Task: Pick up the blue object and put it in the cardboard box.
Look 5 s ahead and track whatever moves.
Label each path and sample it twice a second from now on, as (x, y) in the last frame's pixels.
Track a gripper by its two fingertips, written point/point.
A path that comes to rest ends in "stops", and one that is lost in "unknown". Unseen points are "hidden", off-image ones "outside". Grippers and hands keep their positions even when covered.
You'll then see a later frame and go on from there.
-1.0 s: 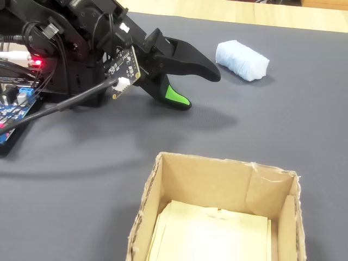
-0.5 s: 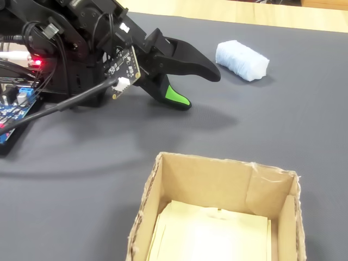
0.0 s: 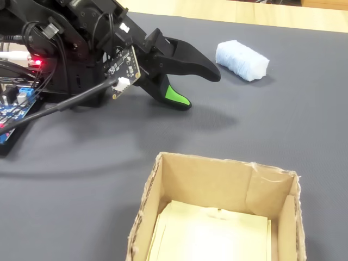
light blue yarn spool: (242, 60) (242, 60) (242, 60) (242, 60) (242, 60) (242, 60) (243, 60) (245, 59) (243, 64) (247, 52) (246, 48)
black gripper with green pads: (219, 78)/(190, 107) (219, 78)/(190, 107) (219, 78)/(190, 107) (219, 74)/(190, 103) (214, 54)/(188, 88) (223, 26)/(200, 62) (237, 37)/(210, 67) (251, 49)/(221, 71) (246, 55)/(222, 72) (255, 41)/(229, 61) (260, 32)/(234, 59)

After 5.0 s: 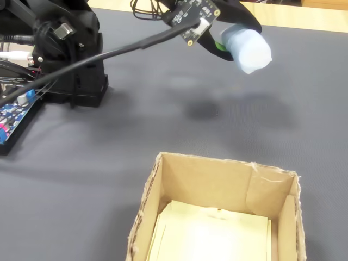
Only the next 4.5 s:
light blue yarn spool: (246, 48) (241, 71) (223, 100) (206, 151) (192, 239) (209, 250) stops
black gripper with green pads: (260, 32)/(234, 59) (262, 51)/(232, 76) (248, 86)/(221, 101) (233, 146)/(217, 152) (238, 147)/(220, 163) (294, 45)/(259, 89) (272, 20)/(241, 63) (254, 39)/(224, 76) (236, 57)/(206, 90) (217, 76)/(189, 104)

